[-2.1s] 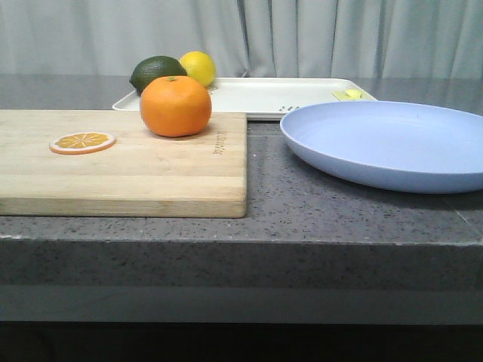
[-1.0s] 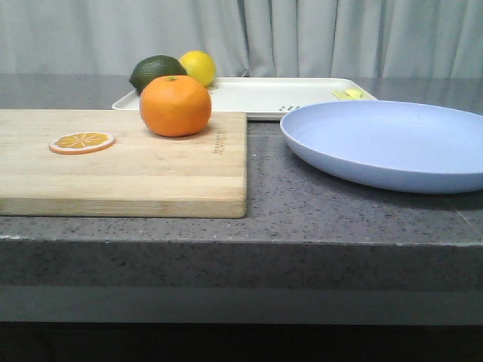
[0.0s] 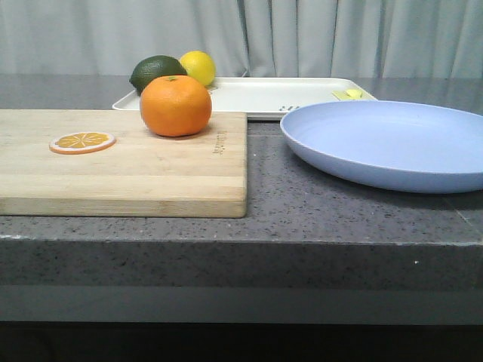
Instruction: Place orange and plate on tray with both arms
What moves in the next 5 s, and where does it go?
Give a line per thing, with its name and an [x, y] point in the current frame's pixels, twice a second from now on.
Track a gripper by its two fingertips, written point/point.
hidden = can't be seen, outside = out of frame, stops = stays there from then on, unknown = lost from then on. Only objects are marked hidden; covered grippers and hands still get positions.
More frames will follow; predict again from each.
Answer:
whole orange: [176, 106] [176, 106] [176, 106] [176, 106] [174, 106] [170, 106] [171, 104] [295, 72] [337, 81] [359, 99] [381, 118]
left gripper: outside outside outside [112, 46]/[187, 54] [140, 83]/[213, 93] [141, 103]/[215, 120] [142, 105]/[214, 122] [266, 74]/[344, 93] outside outside outside

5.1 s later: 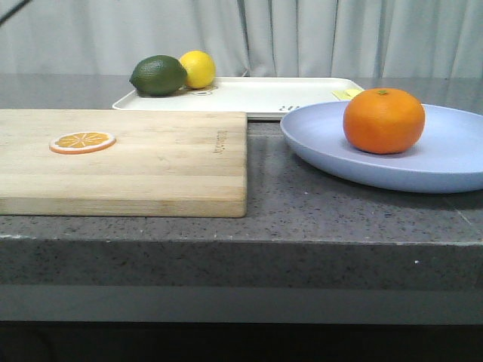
whole orange: [384, 121] [384, 121] [384, 121] [384, 121] [384, 121] [384, 121] [383, 121] [382, 122] [364, 101] [321, 66] [292, 67]
light blue plate: [405, 146] [405, 146] [405, 146] [405, 146] [405, 146] [405, 146] [405, 147] [404, 148] [385, 126] [340, 87] [305, 85]
right gripper: outside outside outside outside outside outside outside outside outside [422, 92]/[432, 104] [378, 91]/[386, 100]

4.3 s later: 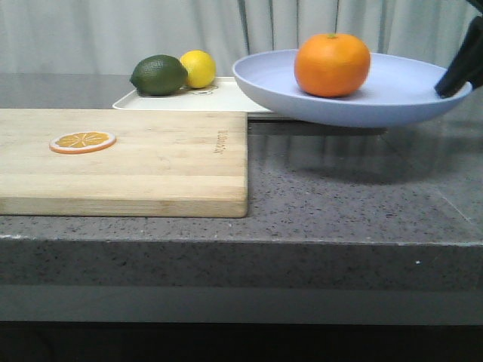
whole orange: [332, 66] [303, 67] [273, 68] [261, 74] [261, 79] stops
light blue plate: [352, 88] [318, 86] [283, 83] [271, 88] [270, 92] stops
right gripper: [438, 93]/[449, 105] [394, 91]/[403, 102] [350, 90]/[357, 98] [332, 88]/[341, 97] [330, 79]/[346, 90] [364, 23]/[385, 32] outside outside outside outside outside

